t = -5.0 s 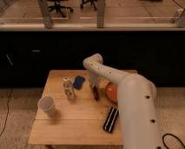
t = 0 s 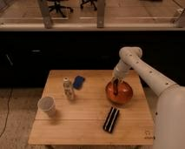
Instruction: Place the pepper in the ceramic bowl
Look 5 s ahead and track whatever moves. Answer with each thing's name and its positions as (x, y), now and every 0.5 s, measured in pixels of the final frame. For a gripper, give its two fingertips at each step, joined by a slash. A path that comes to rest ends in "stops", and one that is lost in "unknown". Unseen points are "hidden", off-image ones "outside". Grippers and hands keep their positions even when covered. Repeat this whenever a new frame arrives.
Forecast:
robot's right gripper: (115, 83)/(114, 83) (117, 84)/(113, 83) (118, 84)/(114, 83) (118, 84)/(114, 83) (118, 85)/(114, 83) (118, 85)/(114, 83) (118, 85)/(114, 83) (118, 85)/(114, 84) stops

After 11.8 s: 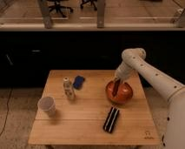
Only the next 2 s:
robot's right gripper: (119, 85)/(114, 83) (119, 85)/(114, 83) (119, 85)/(114, 82) (125, 87)/(110, 80) (126, 87)/(109, 79)

